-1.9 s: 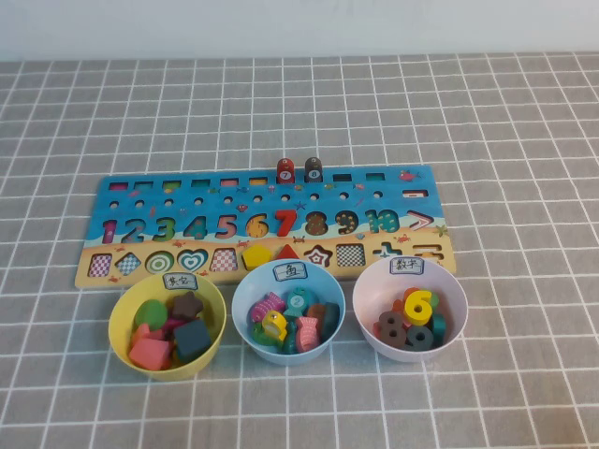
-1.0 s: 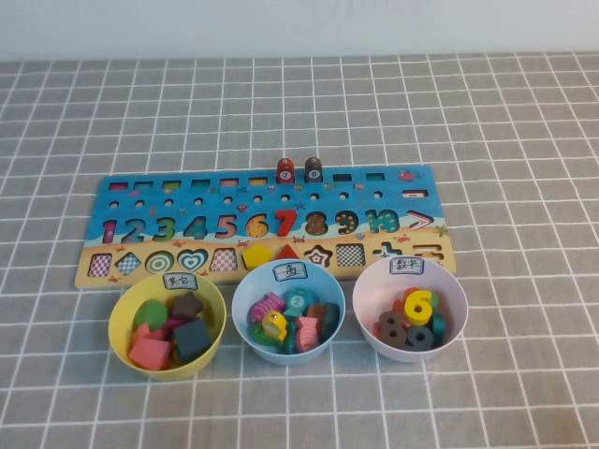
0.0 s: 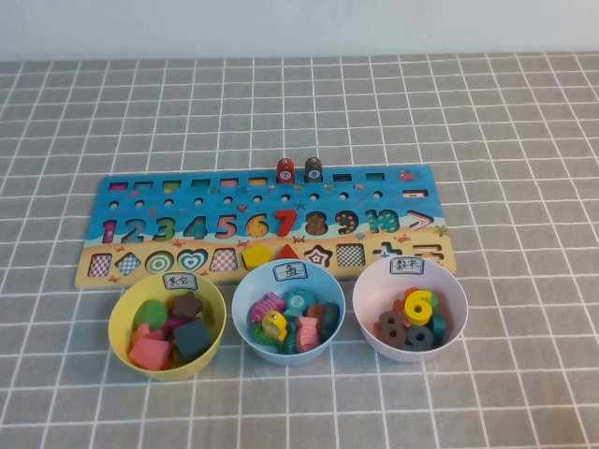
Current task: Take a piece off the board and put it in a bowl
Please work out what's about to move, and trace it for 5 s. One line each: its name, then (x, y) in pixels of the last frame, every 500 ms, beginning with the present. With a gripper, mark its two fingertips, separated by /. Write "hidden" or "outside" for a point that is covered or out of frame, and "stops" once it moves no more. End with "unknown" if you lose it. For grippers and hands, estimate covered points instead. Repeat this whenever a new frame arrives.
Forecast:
robot's left gripper: outside outside (72, 238)/(72, 238) (218, 193)/(218, 193) (258, 142)/(258, 142) (269, 142)/(270, 143) (261, 149)/(289, 152) (261, 151)/(289, 153) (265, 153)/(292, 154) (268, 152)/(295, 153) (269, 150)/(296, 151)

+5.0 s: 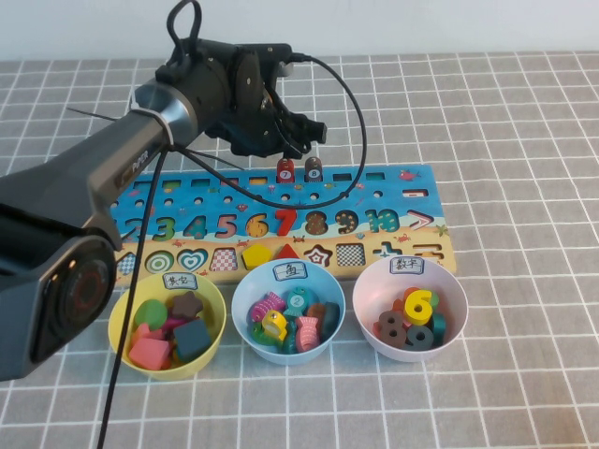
red fish piece marked 7: (285, 171) (285, 171) (285, 171) (285, 171) (285, 171) (285, 169) (271, 148) (228, 146) hidden hidden hidden
robot's left gripper: (269, 150)/(296, 151) (269, 159)/(295, 161) (270, 163)/(296, 164) (272, 165)/(298, 166) (279, 167)/(298, 168) (280, 166)/(294, 167) (272, 149)/(287, 150) (225, 121)/(243, 125) (171, 198)/(191, 205) (192, 299)/(211, 309) (243, 334)/(262, 339)

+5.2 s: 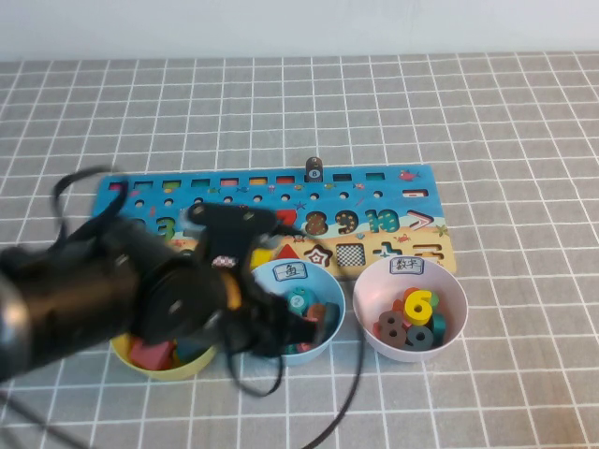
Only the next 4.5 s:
yellow fish piece: hidden (272, 327) (266, 324) (258, 320) stops
robot's left gripper: (260, 330)/(280, 334) (298, 321)/(317, 326) (282, 306)/(301, 311) (278, 307)/(309, 315) (272, 299)/(307, 308) (234, 355)/(234, 355) (191, 339)/(191, 339) (189, 334)/(189, 335) outside outside

